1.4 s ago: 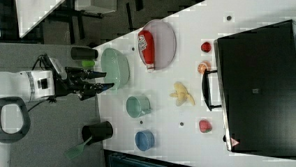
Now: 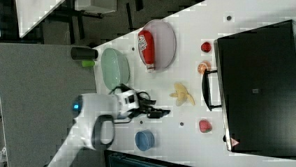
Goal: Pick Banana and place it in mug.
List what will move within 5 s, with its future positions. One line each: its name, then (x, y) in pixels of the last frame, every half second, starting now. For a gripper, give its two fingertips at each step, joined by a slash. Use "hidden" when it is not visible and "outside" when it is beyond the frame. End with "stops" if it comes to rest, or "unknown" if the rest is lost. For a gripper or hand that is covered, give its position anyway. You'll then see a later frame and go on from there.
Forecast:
yellow peeled toy banana: (182, 94) (181, 95) (181, 95) (179, 94) (166, 93) (143, 93) (122, 102) (120, 105) (119, 108) (135, 108) (139, 109)
black robot gripper: (156, 102)/(170, 111) (167, 101)/(180, 107) (178, 99)/(190, 103) (178, 98)/(187, 100) (166, 97)/(173, 99) (143, 98)/(150, 99) (122, 108)/(129, 110) (119, 111)/(125, 113) (118, 113)/(123, 115) (134, 111)/(139, 114) (119, 108)/(128, 113)

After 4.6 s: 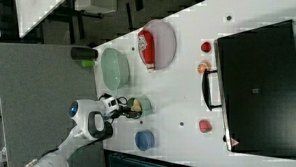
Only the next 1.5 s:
black robot gripper: (136, 111)/(142, 113) (117, 107)/(126, 113) (95, 105)/(108, 115) (75, 107)/(89, 122)

